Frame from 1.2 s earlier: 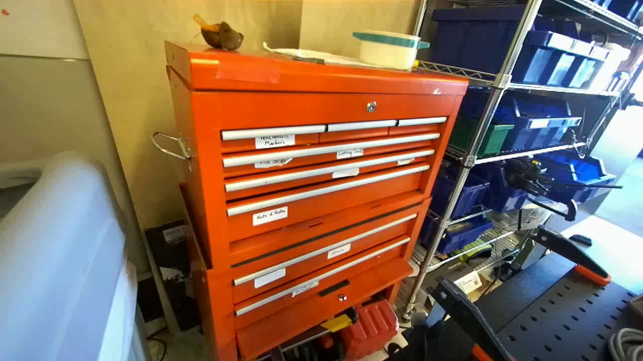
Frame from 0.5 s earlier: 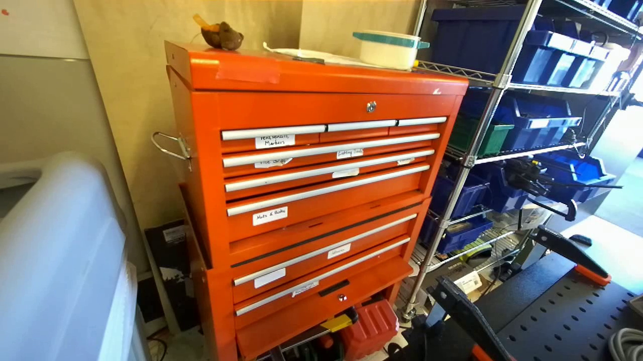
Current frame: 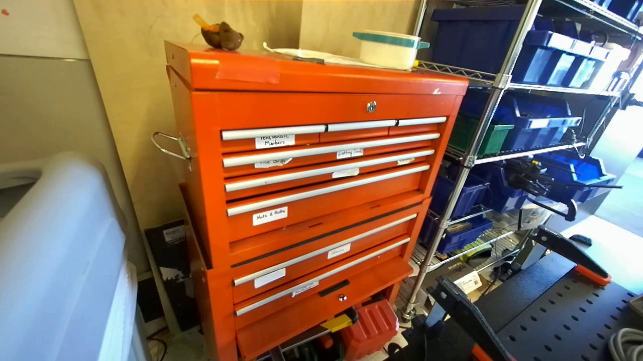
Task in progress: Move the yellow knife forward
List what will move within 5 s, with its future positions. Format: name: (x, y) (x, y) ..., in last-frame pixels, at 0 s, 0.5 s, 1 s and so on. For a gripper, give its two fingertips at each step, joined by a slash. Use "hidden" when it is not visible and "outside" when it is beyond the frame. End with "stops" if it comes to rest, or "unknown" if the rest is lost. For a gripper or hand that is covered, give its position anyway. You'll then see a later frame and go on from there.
yellow knife: hidden hidden hidden hidden hidden hidden hidden hidden hidden (406, 21) (435, 43)
white container with teal rim: (389, 50) (389, 50) (389, 50) (389, 50) (389, 50) (389, 50) (384, 49) (379, 48) stops
black robot gripper: outside outside (522, 54)/(575, 62) (486, 51)/(528, 60) (444, 47)/(473, 56) (403, 43)/(419, 53) (398, 40)/(410, 47) (395, 37)/(404, 41) (392, 30)/(399, 32) (405, 15)/(412, 20) (432, 33)/(443, 39)

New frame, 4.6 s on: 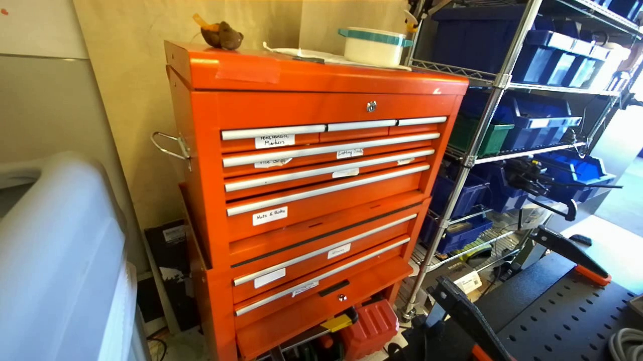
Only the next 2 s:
yellow knife: (410, 21) (441, 48) (445, 56) (447, 63) (449, 68)
black robot gripper: (409, 13)/(416, 19) (438, 37)/(450, 44) (442, 46)/(453, 53) (444, 54)/(454, 60) (445, 61)/(454, 66)

